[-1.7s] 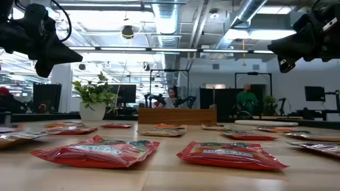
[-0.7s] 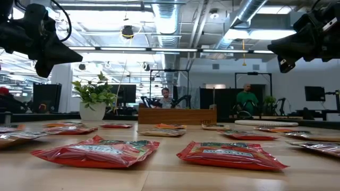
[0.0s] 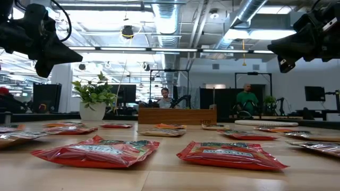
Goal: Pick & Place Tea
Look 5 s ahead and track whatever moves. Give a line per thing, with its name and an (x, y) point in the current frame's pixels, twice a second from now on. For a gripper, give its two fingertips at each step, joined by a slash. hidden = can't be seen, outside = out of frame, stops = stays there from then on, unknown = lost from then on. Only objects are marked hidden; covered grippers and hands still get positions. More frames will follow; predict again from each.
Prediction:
robot's right gripper: (271, 44)/(268, 48) (271, 44)/(268, 48) (271, 44)/(268, 48) (271, 42)/(268, 46) (269, 22)/(267, 27) (273, 65)/(273, 66) (277, 106)/(277, 107) (270, 120)/(270, 121) (263, 126)/(261, 126) (266, 128)/(264, 128) (267, 116)/(264, 118)

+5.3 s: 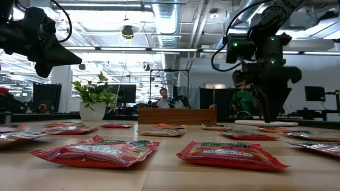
orange tea packet: (274, 129) (274, 129) (265, 120) (250, 106) (223, 84) (208, 84) (204, 94) (200, 105) (199, 106) (199, 113) (199, 113)
robot's right gripper: (273, 125)/(269, 126) (272, 131)/(268, 131) (271, 130)/(271, 130) (261, 115)/(261, 115) (213, 72)/(213, 72) (197, 83)/(197, 83) (199, 97)/(199, 97) (200, 97)/(200, 97) (199, 100)/(198, 99) (202, 96)/(201, 93) (255, 80)/(254, 83)

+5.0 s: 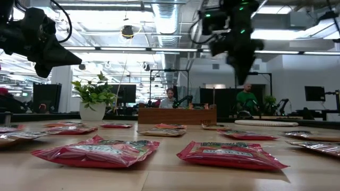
tan tea packet: (314, 136) (314, 136) (314, 136) (314, 136) (309, 136) (305, 135) stops
robot's right gripper: (255, 80)/(254, 83) (331, 83)/(328, 87) outside outside outside outside outside outside (339, 109)/outside (336, 106)/(328, 107) outside

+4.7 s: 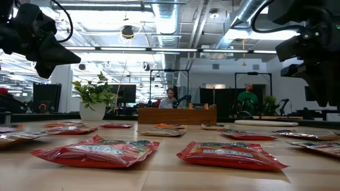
orange tea packet: hidden hidden hidden (325, 132) (299, 129) (284, 129) stops
robot's right gripper: (335, 105)/(326, 106) outside outside (306, 133)/(308, 133) (270, 125)/(275, 126) (266, 108)/(268, 109) (271, 108)/(272, 109) (281, 128)/(282, 128) (262, 123)/(263, 123) (280, 122)/(278, 123) (268, 125)/(268, 125)

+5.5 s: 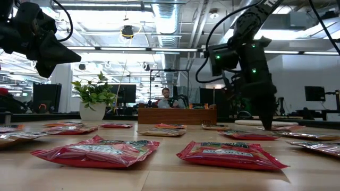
orange tea packet: (282, 128) (272, 127) (263, 127) (257, 127) (257, 127) (257, 127) (259, 127) (261, 127) (253, 117) (238, 101) (224, 84)
robot's right gripper: (263, 131)/(264, 131) (250, 129)/(254, 128) (254, 112)/(257, 111) (252, 113)/(252, 113) (250, 119)/(250, 119) (258, 128)/(258, 128) (260, 128)/(260, 128) (264, 128)/(264, 128) (266, 128)/(266, 127) (256, 108)/(256, 108) (223, 68)/(223, 68)

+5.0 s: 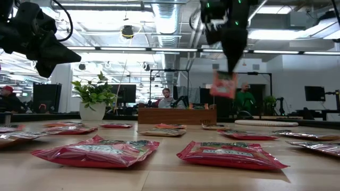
orange tea packet: (224, 84) (202, 71) (197, 91) (201, 97) (200, 97) (199, 100) (200, 108) stops
robot's right gripper: (223, 68)/(223, 68) (206, 67)/(206, 67) (202, 86)/(202, 86) (205, 88)/(205, 88) (203, 88)/(203, 88) (202, 88)/(202, 88) (202, 88)/(201, 88) (197, 89)/(197, 89) (205, 97)/(203, 97) stops

